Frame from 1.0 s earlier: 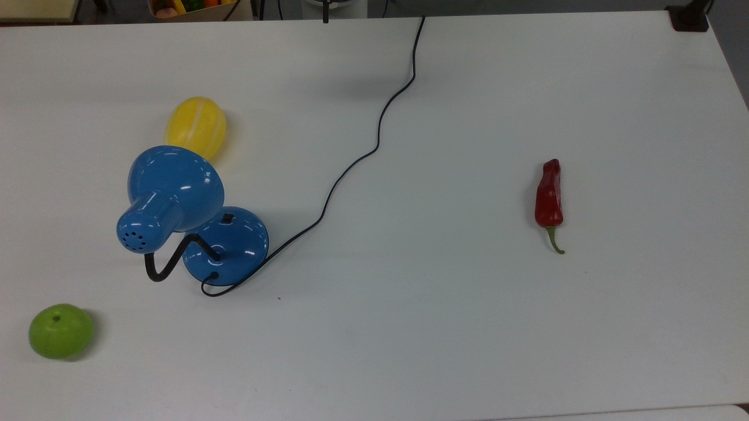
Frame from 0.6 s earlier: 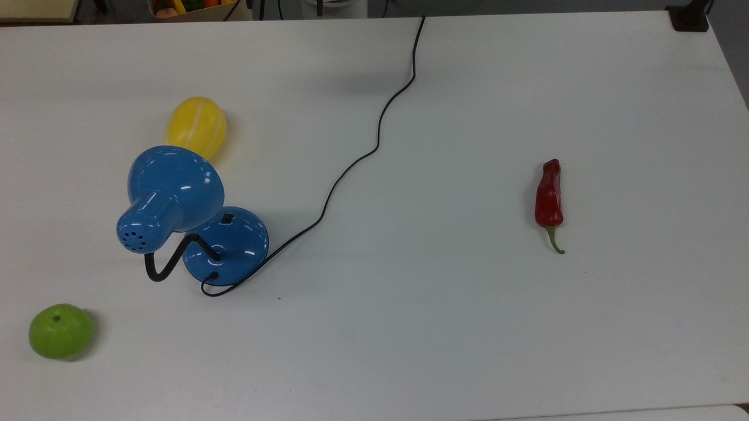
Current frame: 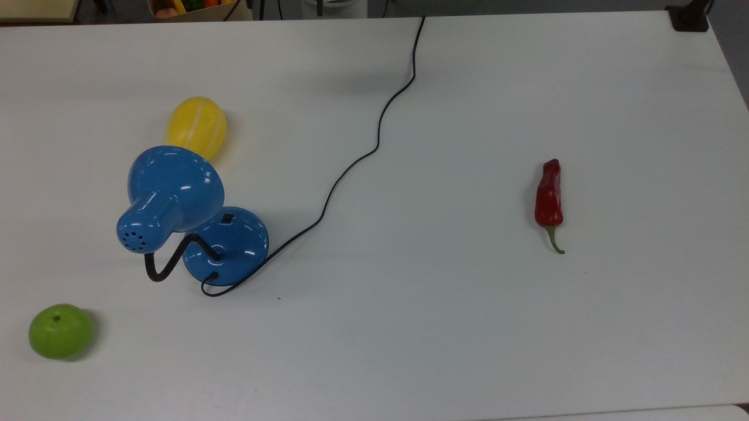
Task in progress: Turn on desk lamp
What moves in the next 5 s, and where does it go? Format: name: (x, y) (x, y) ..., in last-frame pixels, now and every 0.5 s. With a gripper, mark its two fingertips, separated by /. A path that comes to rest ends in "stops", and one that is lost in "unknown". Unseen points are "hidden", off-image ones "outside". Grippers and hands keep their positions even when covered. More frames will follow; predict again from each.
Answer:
black robot gripper: (318, 15)/(322, 15) (306, 18)/(309, 18) (287, 20)/(291, 20) (273, 43)/(277, 43) (260, 101)/(265, 102) (247, 160)/(253, 161) (230, 191)/(235, 193) (227, 206)/(231, 208) (223, 217)/(228, 219) (222, 222)/(226, 224) (221, 223)/(226, 226)

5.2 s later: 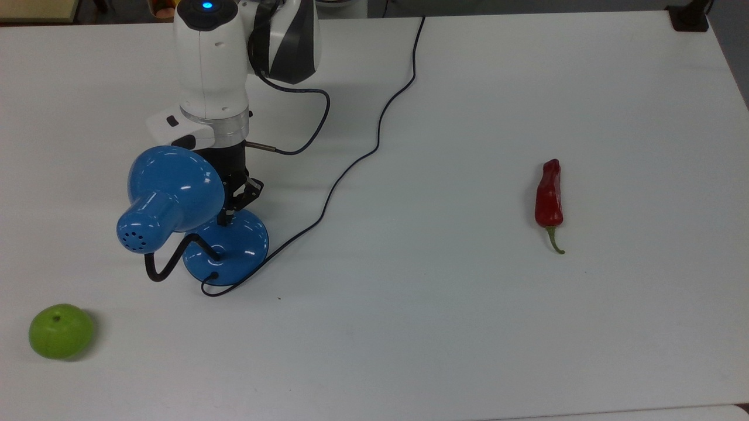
black robot gripper: (221, 223)/(226, 226) (220, 221)/(225, 222) (221, 221)/(226, 223) (221, 221)/(226, 223) (220, 223)/(225, 225) (220, 224)/(225, 226) (221, 221)/(225, 223) (228, 184)/(233, 185) (285, 112)/(289, 113) (310, 50)/(316, 50) (300, 35)/(326, 38)

